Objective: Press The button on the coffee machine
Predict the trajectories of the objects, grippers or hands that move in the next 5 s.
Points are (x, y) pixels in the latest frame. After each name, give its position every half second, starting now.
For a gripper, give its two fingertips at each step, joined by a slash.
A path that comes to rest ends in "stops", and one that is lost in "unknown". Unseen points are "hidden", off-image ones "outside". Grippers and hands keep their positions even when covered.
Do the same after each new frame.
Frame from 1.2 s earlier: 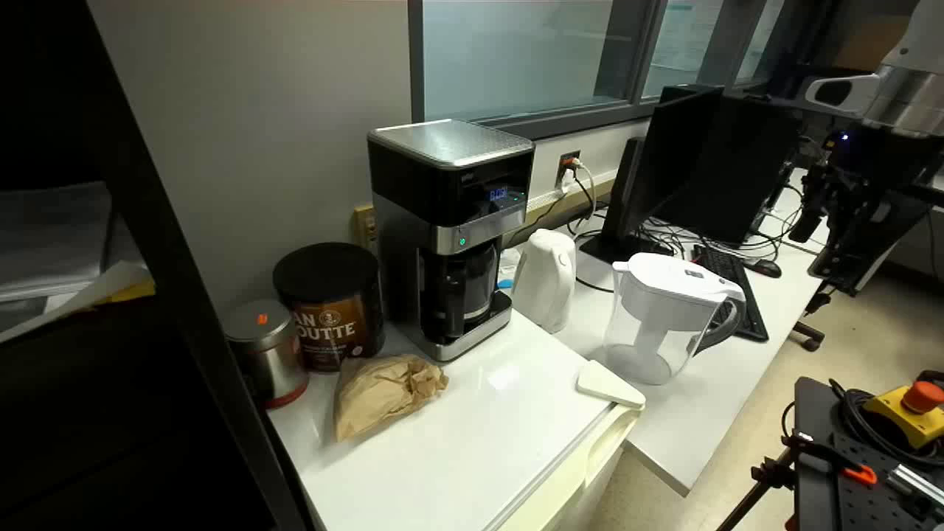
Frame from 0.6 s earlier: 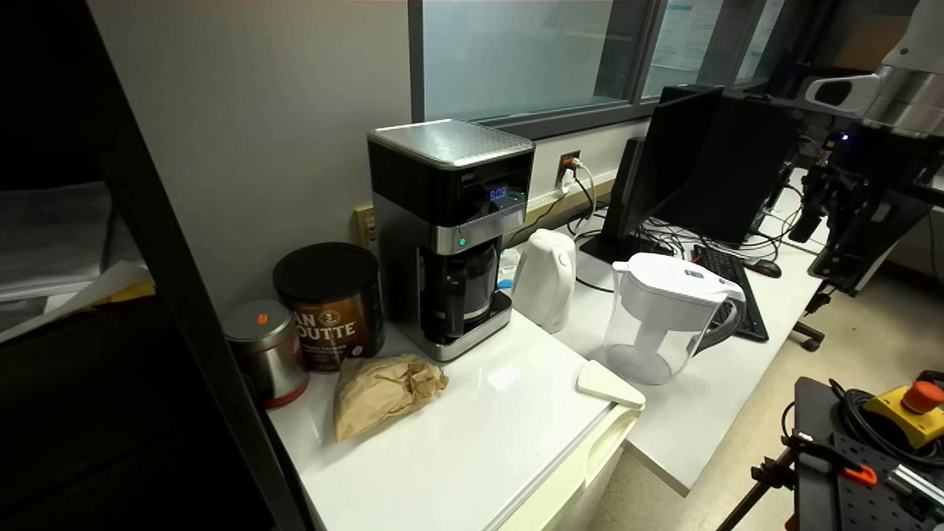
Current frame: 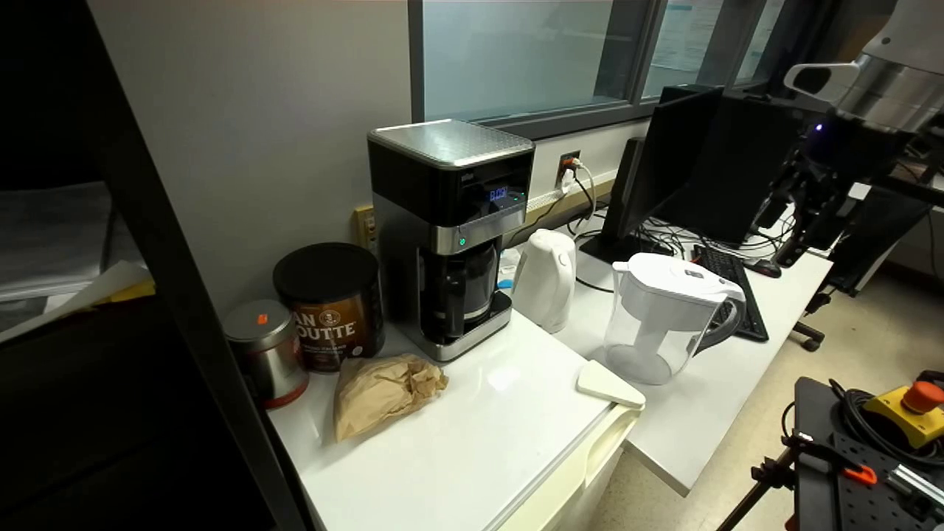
gripper: (761, 227)/(775, 263) (712, 218)/(720, 249) (669, 222)/(670, 230) (627, 223)/(627, 224) (581, 219)/(581, 219) (550, 218)/(550, 219) (535, 216)/(535, 216) (524, 216)/(523, 217) (517, 215)/(517, 216) (520, 219)/(520, 220) (547, 239)/(547, 240)

